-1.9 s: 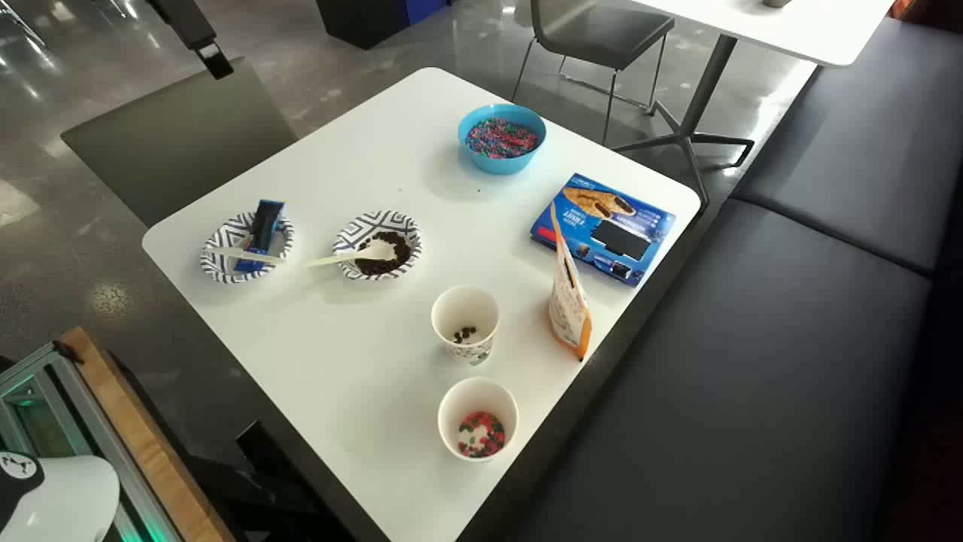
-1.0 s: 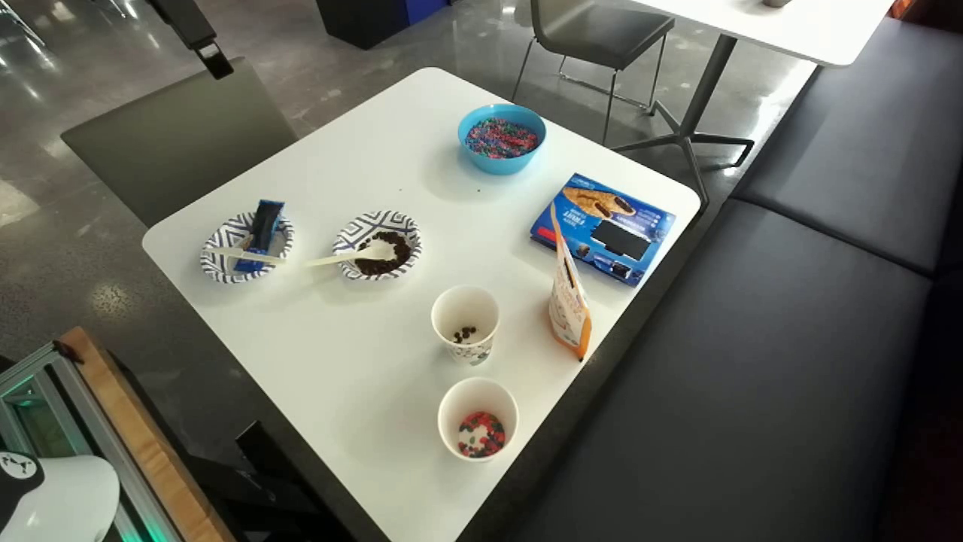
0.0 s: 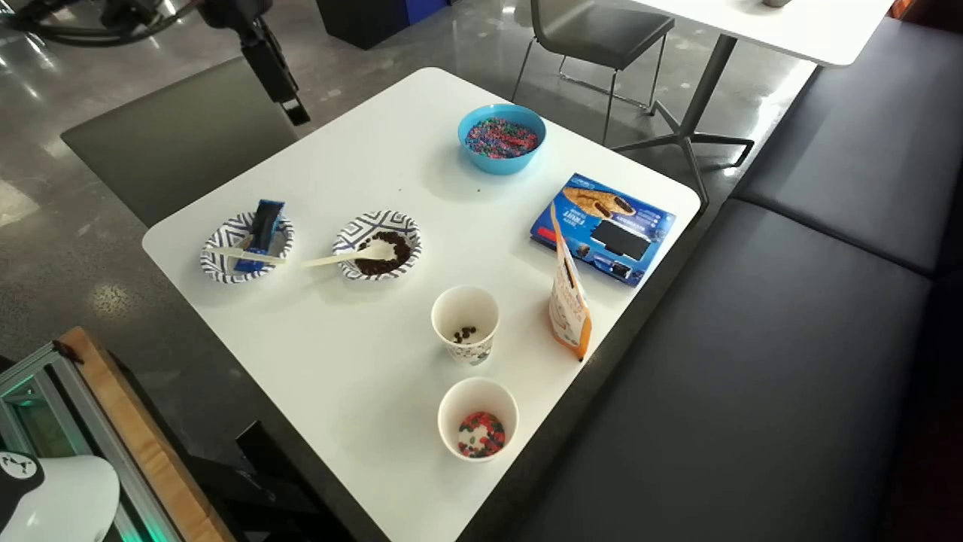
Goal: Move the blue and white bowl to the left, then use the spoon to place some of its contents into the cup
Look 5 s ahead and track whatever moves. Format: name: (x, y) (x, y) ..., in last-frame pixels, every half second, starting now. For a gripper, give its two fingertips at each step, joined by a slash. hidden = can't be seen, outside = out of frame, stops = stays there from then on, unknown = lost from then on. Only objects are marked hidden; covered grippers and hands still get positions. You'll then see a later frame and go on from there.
blue and white patterned paper bowl: (376, 245) (376, 245) (376, 245) (376, 245) (376, 245) (376, 245) (376, 245) (377, 243) (369, 224) (362, 202) (362, 189)
cream plastic spoon: (354, 254) (354, 254) (354, 254) (354, 254) (354, 254) (354, 254) (354, 254) (355, 253) (348, 236) (342, 215) (346, 203)
gripper: (303, 120)/(291, 92) (358, 173)/(352, 147) (369, 198)/(367, 175) (385, 213)/(383, 192) (383, 226)/(383, 210) (381, 230)/(382, 219) (379, 232)/(380, 223) (379, 226)/(379, 225) (373, 209)/(373, 208) (355, 182)/(355, 182) (353, 175)/(352, 174)

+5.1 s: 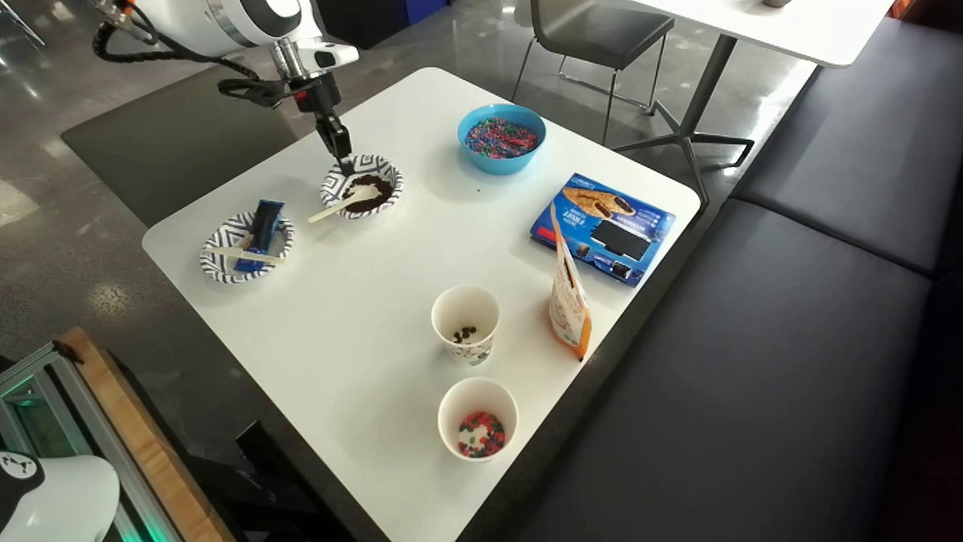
gripper: (352, 174)/(351, 174) (349, 162)/(342, 161) (343, 110)/(321, 107) (368, 118)/(325, 106) (374, 127)/(329, 115) (380, 146)/(335, 135) (366, 173)/(320, 164) (355, 187)/(318, 181) (352, 195)/(329, 191) stops

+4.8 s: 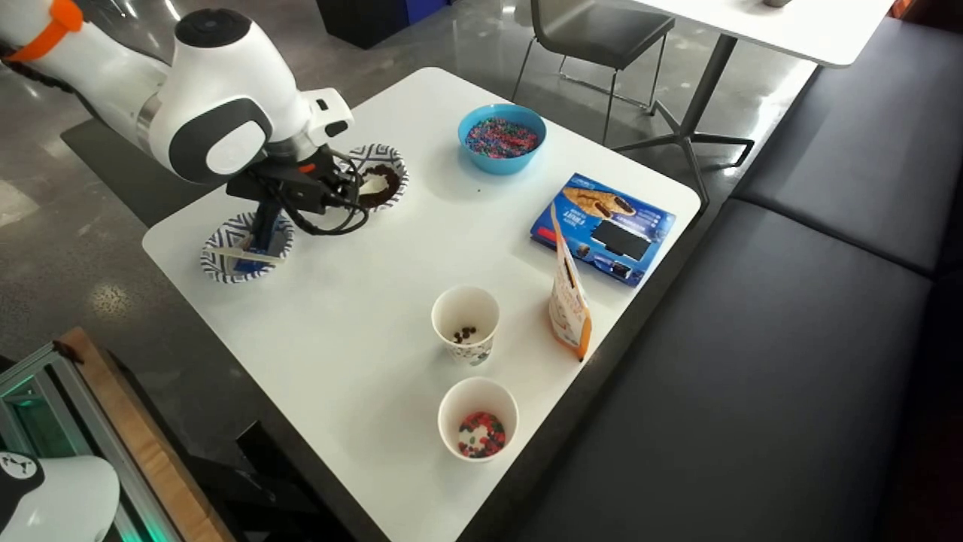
cream plastic spoon: (358, 193) (354, 194) (353, 194) (353, 194) (352, 194) (352, 192) (342, 183) (332, 167) (339, 166) (351, 177) (356, 186)
gripper: (349, 204)/(328, 200) (358, 198)/(339, 194) (356, 195)/(336, 191) (359, 192)/(339, 189) (363, 194)/(348, 191) (361, 196)/(355, 195) (354, 180)/(348, 179) (353, 178)/(347, 178) (353, 179)/(346, 179) (362, 189)/(356, 189) (366, 192)/(360, 191)

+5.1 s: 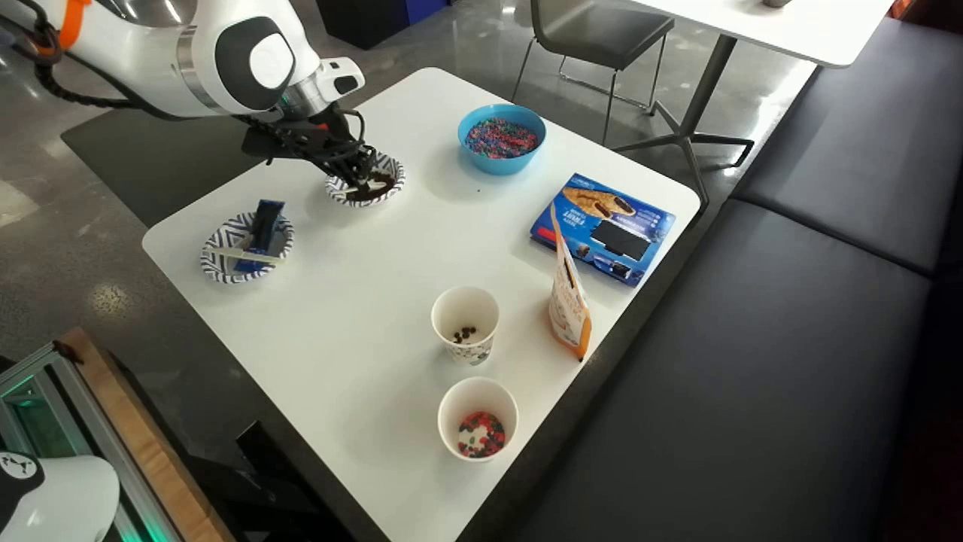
blue and white patterned paper bowl: (366, 179) (366, 179) (366, 179) (367, 178) (369, 177) (371, 176) (374, 168) (370, 165) (363, 162) stops
cream plastic spoon: (357, 187) (352, 184) (345, 184) (350, 183) (355, 182) (360, 180) (371, 172) (370, 168) (362, 163) stops
gripper: (366, 191)/(360, 190) (363, 193)/(358, 192) (361, 197)/(355, 197) (360, 196)/(354, 195) (366, 191)/(360, 191) (373, 187)/(367, 186) (380, 178)/(374, 178) (378, 176)/(372, 175) (376, 174)/(369, 174) (371, 173)/(364, 173) (366, 168)/(359, 168)

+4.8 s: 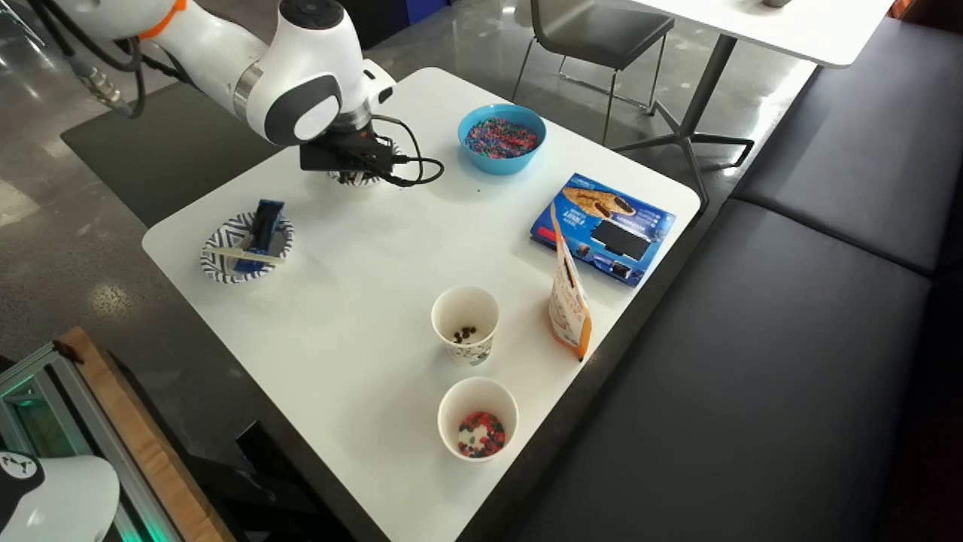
cream plastic spoon: (358, 158) (359, 155) (359, 152) (359, 145) (349, 144) (382, 164) (401, 183) (416, 201) (430, 218) (446, 241) (452, 269)
gripper: (367, 171)/(360, 171) (369, 162)/(362, 161) (359, 159)/(352, 158) (347, 142)/(339, 141) (350, 146)/(342, 144) (387, 170)/(381, 165) (416, 209)/(411, 202) (424, 228)/(421, 220) (425, 229)/(422, 221) (437, 252)/(435, 244) (442, 279)/(441, 269)

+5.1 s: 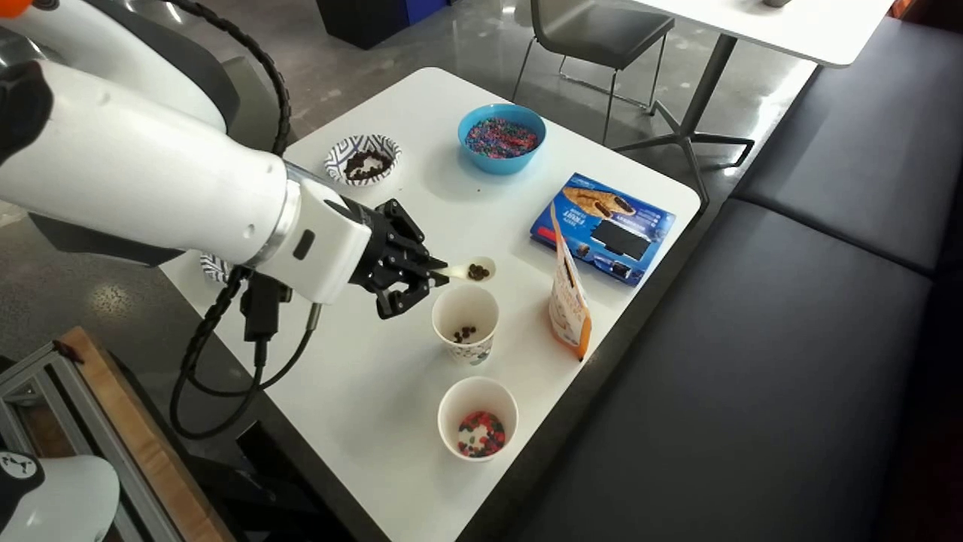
cream plastic spoon: (453, 273) (446, 292) (439, 299) (433, 301) (430, 292) (431, 279) (430, 269) (436, 277) (436, 250) (429, 193) (388, 131)
gripper: (442, 282)/(441, 273) (439, 304)/(439, 294) (427, 308)/(426, 298) (421, 311)/(420, 301) (418, 303)/(417, 293) (417, 290)/(415, 280) (410, 280)/(409, 270) (418, 289)/(416, 279) (417, 270)/(414, 259) (420, 214)/(414, 205) (386, 150)/(378, 144)

